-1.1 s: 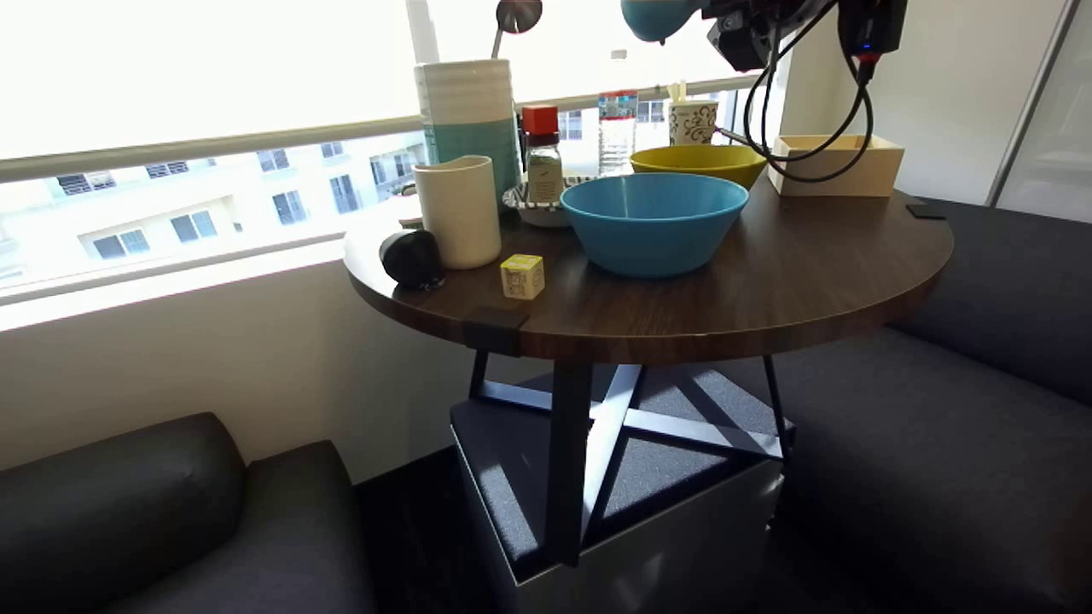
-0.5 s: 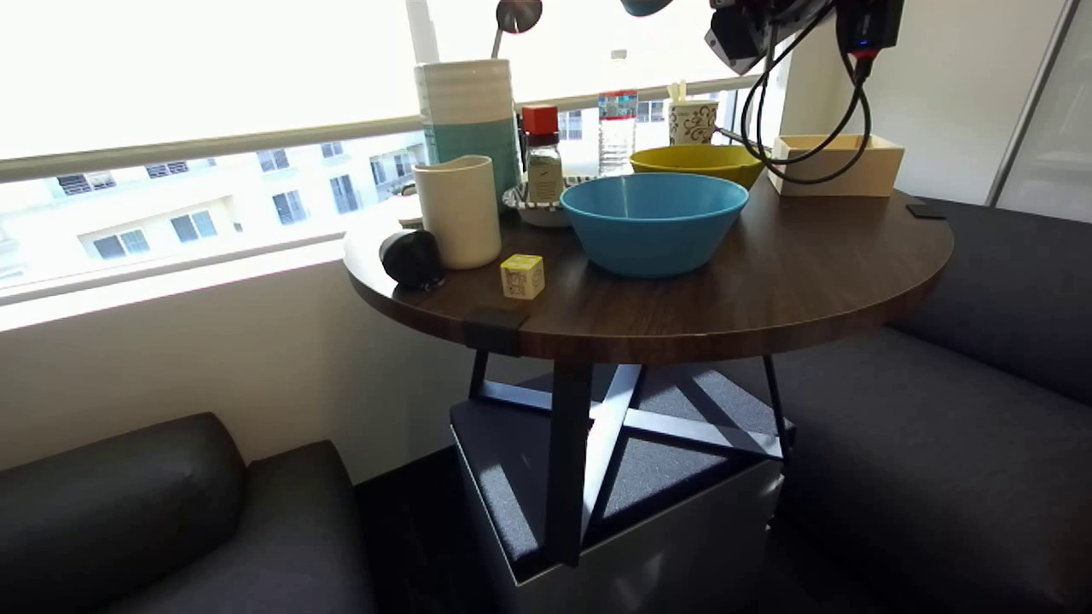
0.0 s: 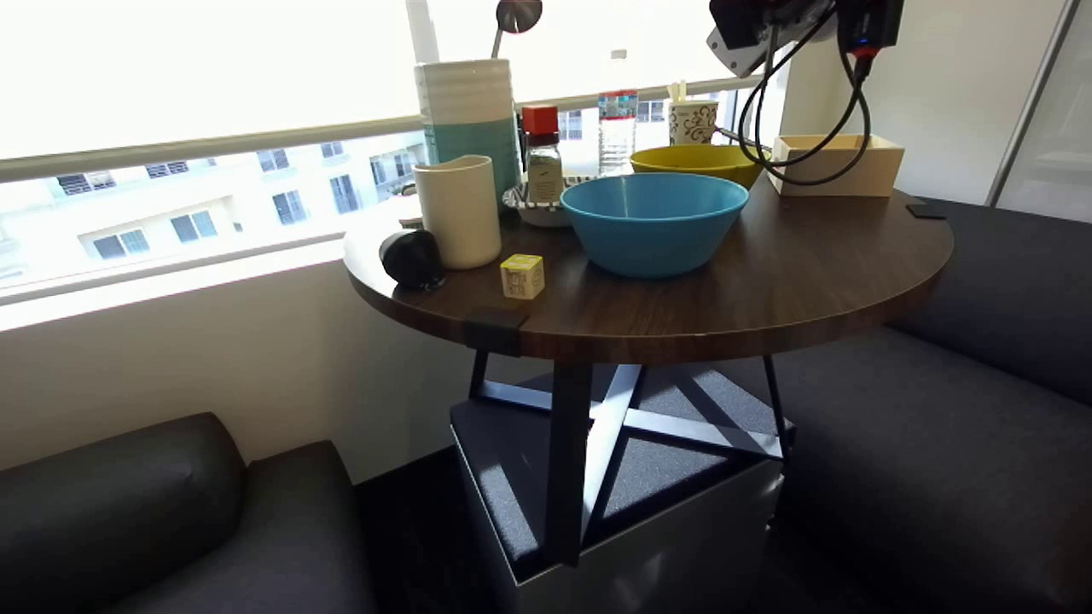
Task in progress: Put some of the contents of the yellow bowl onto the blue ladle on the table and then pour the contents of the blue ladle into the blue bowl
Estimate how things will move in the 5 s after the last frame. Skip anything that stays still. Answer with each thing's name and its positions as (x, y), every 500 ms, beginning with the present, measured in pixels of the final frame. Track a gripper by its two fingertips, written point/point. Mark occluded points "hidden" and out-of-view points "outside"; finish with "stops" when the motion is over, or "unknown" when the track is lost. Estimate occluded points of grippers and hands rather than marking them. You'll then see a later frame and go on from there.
blue ladle: hidden (657, 2) (711, 12) (773, 40) (806, 76) (796, 113) (798, 155) (825, 193) (827, 207) stops
gripper: outside outside (744, 23)/outside (795, 67)/(796, 36) (833, 104)/(838, 89) (812, 124)/(814, 121) (814, 170)/(814, 171) (846, 202)/(848, 205) (846, 214)/(847, 220) (841, 213)/(844, 227) (848, 144)/(855, 164)

